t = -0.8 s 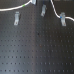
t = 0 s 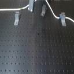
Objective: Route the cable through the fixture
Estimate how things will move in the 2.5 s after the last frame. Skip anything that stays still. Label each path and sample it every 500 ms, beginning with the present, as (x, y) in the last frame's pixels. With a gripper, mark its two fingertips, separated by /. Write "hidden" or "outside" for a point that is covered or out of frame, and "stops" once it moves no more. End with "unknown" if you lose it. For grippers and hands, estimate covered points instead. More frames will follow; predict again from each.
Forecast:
white cable with colored bands: (35, 1) (36, 1) (37, 2) (38, 3) (38, 2) (38, 3)
robot gripper: outside outside (40, 1)/(41, 1) (40, 4)/(41, 3) (39, 4)/(40, 3) (38, 5)/(39, 4)

